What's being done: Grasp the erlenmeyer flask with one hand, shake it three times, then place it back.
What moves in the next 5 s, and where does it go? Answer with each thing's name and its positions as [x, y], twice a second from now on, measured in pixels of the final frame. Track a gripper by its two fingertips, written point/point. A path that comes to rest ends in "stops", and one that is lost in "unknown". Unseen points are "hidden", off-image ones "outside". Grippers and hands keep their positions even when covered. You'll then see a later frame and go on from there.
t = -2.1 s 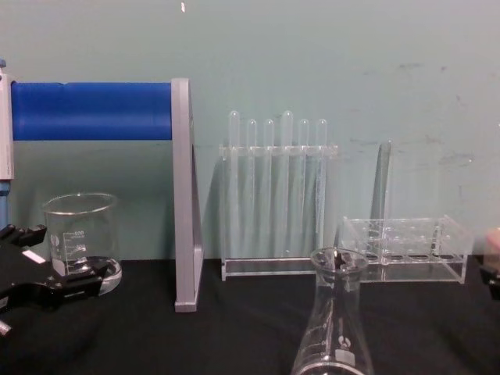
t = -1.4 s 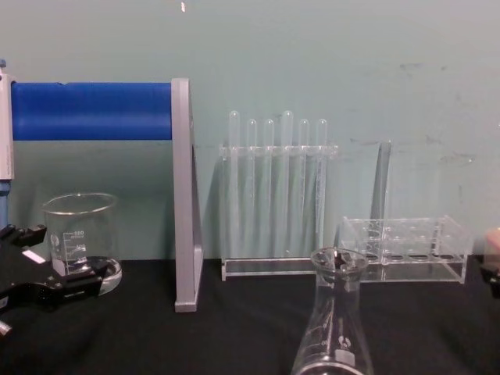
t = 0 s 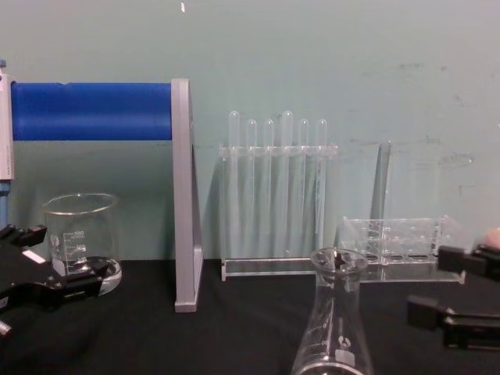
glass erlenmeyer flask: [334, 339] [334, 339] [334, 339] [334, 339] [334, 339] [334, 339] [334, 339] [334, 339] [340, 323] [349, 295] [358, 268]
robot's right gripper: [410, 305]/[440, 255] [367, 318]/[395, 270] [331, 318]/[362, 274] [315, 317]/[347, 276] [311, 310]/[343, 272] [308, 306]/[340, 270] [308, 306]/[340, 270] [310, 302]/[336, 273] [317, 295]/[331, 278] [319, 293]/[334, 277] [345, 226]/[366, 220]

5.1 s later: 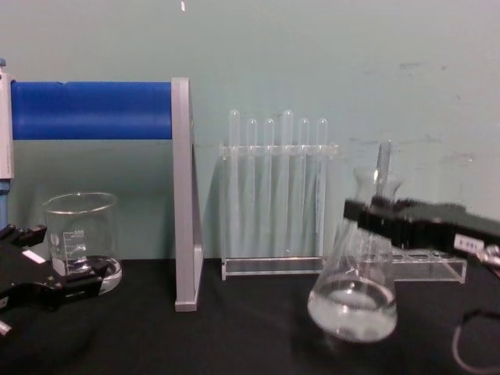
glass erlenmeyer flask: [360, 262] [386, 246] [412, 230] [418, 217] [316, 227] [349, 221] [426, 215] [451, 216] [399, 218] [383, 217] [411, 215]
robot's right gripper: [349, 209]/[372, 203] [400, 149]/[428, 147] [441, 160]/[471, 158] [412, 163]/[441, 160] [301, 168]/[328, 162] [296, 168]/[322, 162] [432, 162]/[460, 159] [463, 163]/[492, 160] [345, 170]/[371, 164] [293, 176]/[319, 168] [418, 160]/[446, 155]

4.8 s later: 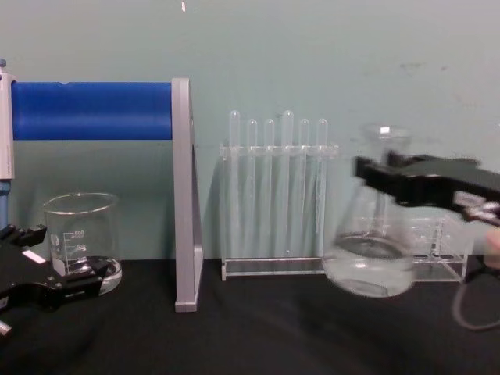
glass erlenmeyer flask: [374, 217] [465, 213] [403, 219] [378, 219] [371, 216] [463, 212] [423, 215] [329, 230] [331, 247] [333, 264] [335, 282]
robot's right gripper: [354, 164]/[381, 158] [472, 159]/outside [411, 162]/[439, 158] [291, 176]/[317, 169] [352, 164]/[378, 159] [468, 160]/[498, 157] [413, 160]/[442, 155] [316, 174]/[342, 166] [315, 179]/[340, 172] [316, 202]/[338, 193] [316, 226]/[336, 213]

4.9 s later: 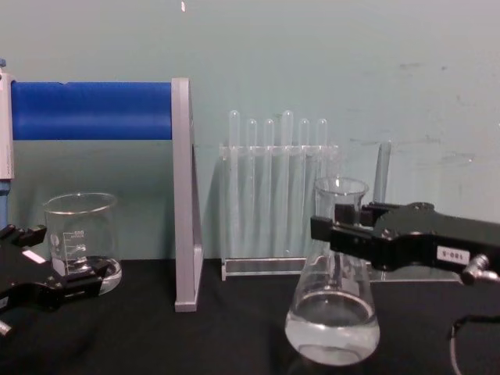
glass erlenmeyer flask: [335, 278] [333, 298] [331, 309] [327, 318] [326, 323] [327, 327] stops
robot's right gripper: [316, 219]/[337, 207] [314, 244]/[333, 230] [312, 257]/[330, 242] [307, 268]/[326, 253] [305, 274]/[323, 259] [307, 279]/[324, 264] [306, 283]/[324, 266] [306, 283]/[324, 267] [306, 283]/[324, 267] [298, 291]/[331, 261] [296, 294]/[335, 259]

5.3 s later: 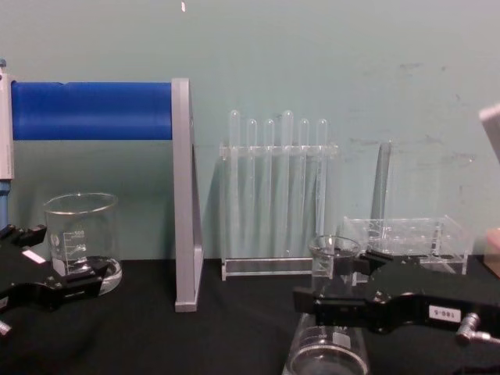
robot's right gripper: [296, 294]/[335, 258] [306, 308]/[344, 269] [347, 317]/[385, 277] [397, 267]/[447, 238] [417, 264]/[477, 246] [414, 280]/[474, 264] stops

